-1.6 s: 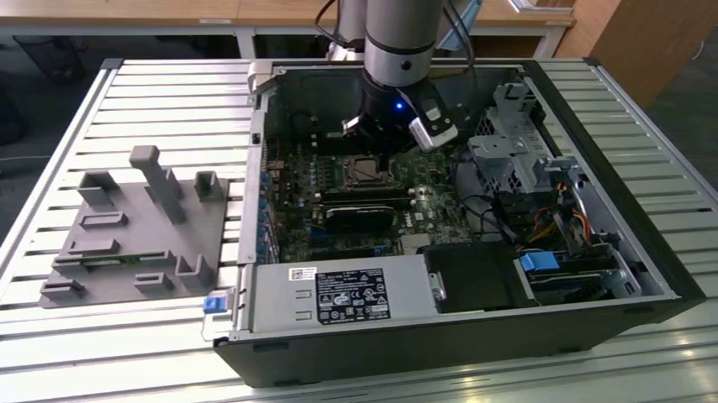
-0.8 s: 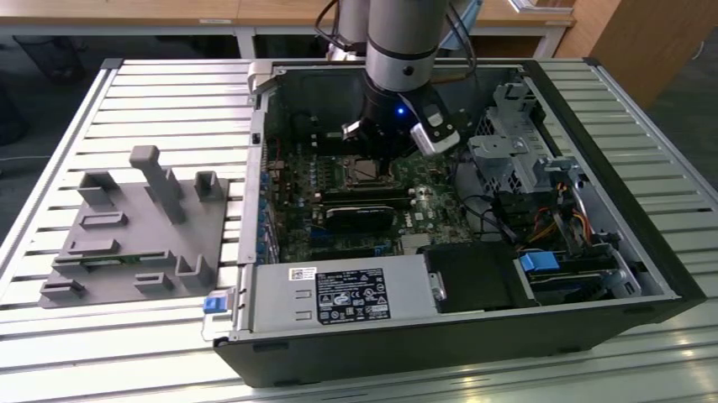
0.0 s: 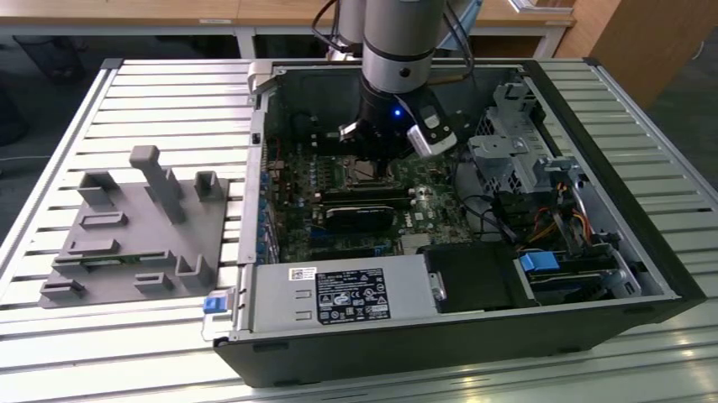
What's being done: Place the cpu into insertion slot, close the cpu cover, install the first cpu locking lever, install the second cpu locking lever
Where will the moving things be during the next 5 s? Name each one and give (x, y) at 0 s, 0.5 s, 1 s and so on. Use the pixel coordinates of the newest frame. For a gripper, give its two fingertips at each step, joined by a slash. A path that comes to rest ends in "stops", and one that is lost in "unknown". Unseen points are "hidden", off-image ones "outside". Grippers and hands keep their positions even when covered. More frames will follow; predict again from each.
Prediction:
gripper: (380, 182)/(380, 182) (379, 182)/(379, 182) (379, 182)/(378, 182) (376, 184)/(376, 184) (371, 185)/(370, 185) (368, 187)/(368, 188) (368, 188)/(367, 188) (365, 189)/(365, 189) (362, 190)/(362, 190) stops

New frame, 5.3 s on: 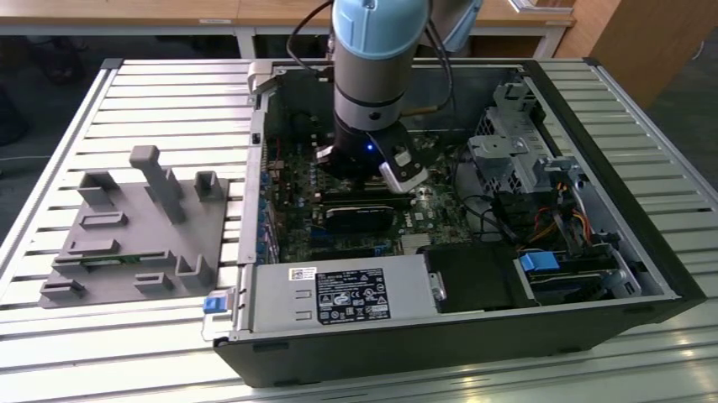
gripper: (359, 196)/(359, 196) (355, 196)/(355, 196) (350, 196)/(350, 196) (348, 198)/(348, 198) (347, 197)/(347, 197) stops

